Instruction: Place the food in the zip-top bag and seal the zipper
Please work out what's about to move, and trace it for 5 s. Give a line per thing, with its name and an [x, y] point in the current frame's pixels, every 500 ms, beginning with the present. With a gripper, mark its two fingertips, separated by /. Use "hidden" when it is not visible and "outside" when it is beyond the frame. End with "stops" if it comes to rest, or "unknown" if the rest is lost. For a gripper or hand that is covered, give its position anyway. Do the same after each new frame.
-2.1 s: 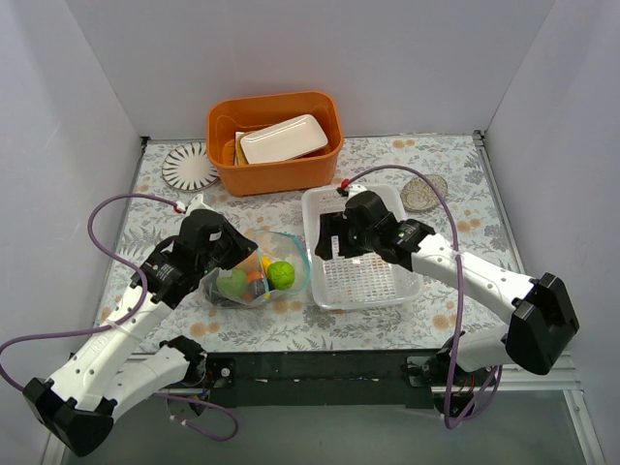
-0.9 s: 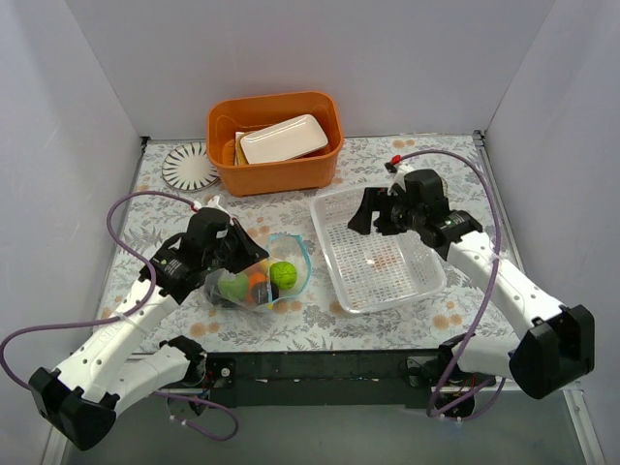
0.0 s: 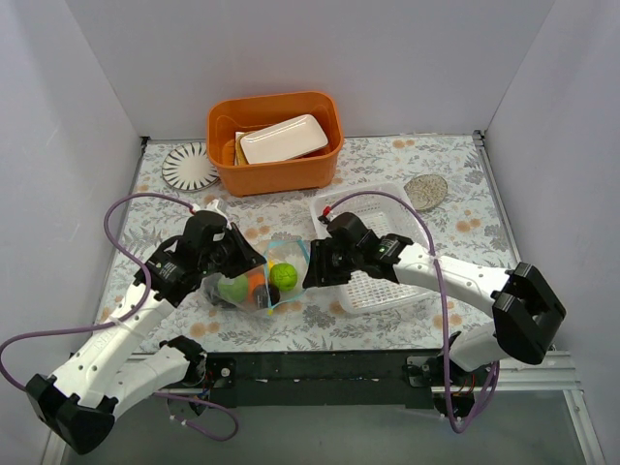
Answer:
clear zip-top bag of toy food: [258, 274] [258, 275] [258, 278] [258, 272] [264, 258] [274, 250] [274, 250] [274, 250] [273, 249] stops
robot's left gripper: [264, 260]/[265, 259] [264, 261]/[265, 260] [278, 271]/[279, 270] [290, 281]/[291, 280] [271, 265]/[290, 257] [269, 298]/[282, 287] [284, 297]/[292, 290] [270, 306]/[278, 300] [254, 304]/[264, 296] [236, 281]/[247, 272] [237, 268]/[247, 258]
robot's right gripper: [303, 285]/[315, 284] [304, 283]/[307, 283] [296, 272]/[296, 272] [291, 262]/[291, 262] [296, 240]/[296, 240] [299, 229]/[299, 229] [298, 229]/[298, 229] [303, 228]/[303, 228] [303, 229]/[303, 229] [299, 236]/[299, 236] [299, 244]/[299, 244]

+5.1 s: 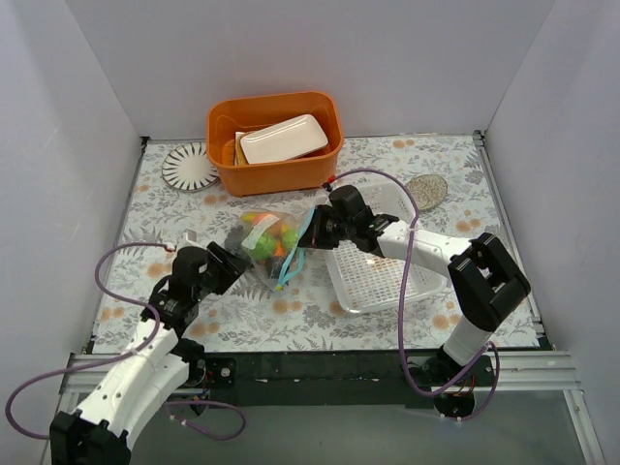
robot's left gripper: [239, 272]/[248, 262] [257, 291]/[262, 279] [268, 285]/[273, 274] [273, 283]/[278, 274] [273, 278]/[274, 274] [272, 279]/[272, 278] [273, 277]/[273, 276] [275, 276]/[275, 275] stops
robot's right gripper: [299, 243]/[299, 243] [299, 241]/[299, 241] [299, 241]/[299, 241] [299, 242]/[299, 242] [301, 245]/[301, 245] [298, 242]/[310, 244] [282, 278]/[292, 282] [272, 281]/[279, 286] [271, 283]/[277, 287] [270, 281]/[276, 285] [272, 278]/[278, 283]

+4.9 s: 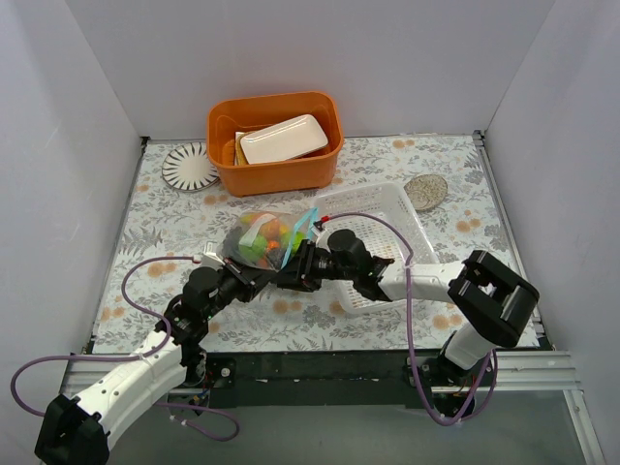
clear zip-top bag of toy food: [266, 241] [266, 241] [266, 241] [266, 241] [266, 242] [266, 244] [265, 247] [264, 249] [263, 252] stops
robot's left gripper: [275, 272]/[276, 272] [275, 272]/[276, 271] [275, 272]/[276, 271] [275, 272]/[276, 271] [275, 273]/[275, 272] [273, 273]/[273, 273] [270, 278]/[271, 277] [267, 283]/[268, 283] [260, 287]/[260, 286] [256, 289]/[256, 288] [253, 290]/[254, 289]
robot's right gripper: [272, 279]/[277, 283] [272, 275]/[277, 280] [273, 277]/[277, 281] [273, 279]/[275, 280] [274, 278]/[274, 278] [275, 274]/[276, 274] [279, 270]/[279, 271] [286, 265]/[286, 265] [294, 258]/[295, 259] [296, 257]/[297, 257] [301, 255]/[301, 256]

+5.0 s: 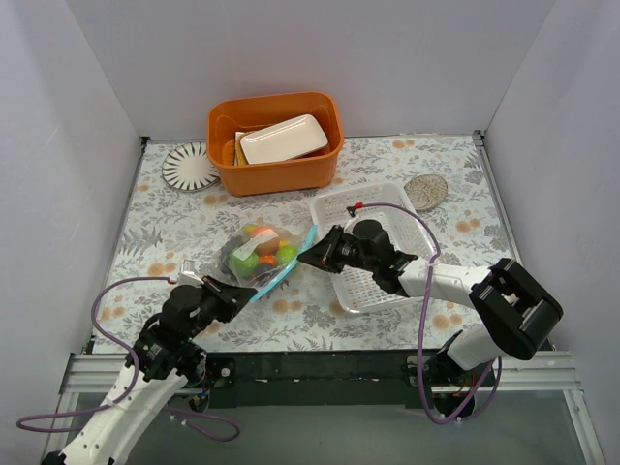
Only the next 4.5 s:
clear zip-top bag of toy food: [262, 256] [262, 258] [260, 260] [260, 261] [261, 265] [263, 270] stops
robot's left gripper: [254, 290]/[254, 289] [250, 291]/[251, 290] [247, 291]/[247, 290] [244, 293]/[244, 292] [239, 293]/[246, 280] [233, 278]/[247, 258] [232, 271]/[258, 250] [225, 214]/[254, 197] [188, 204]/[217, 185] [178, 204]/[208, 187]
robot's right gripper: [300, 255]/[301, 256] [306, 250]/[306, 250] [311, 240]/[312, 241] [319, 234]/[319, 235] [320, 212]/[331, 218] [307, 243]/[320, 246] [293, 264]/[310, 264] [381, 210]/[406, 211] [429, 223]/[456, 232] [443, 237]/[475, 247]

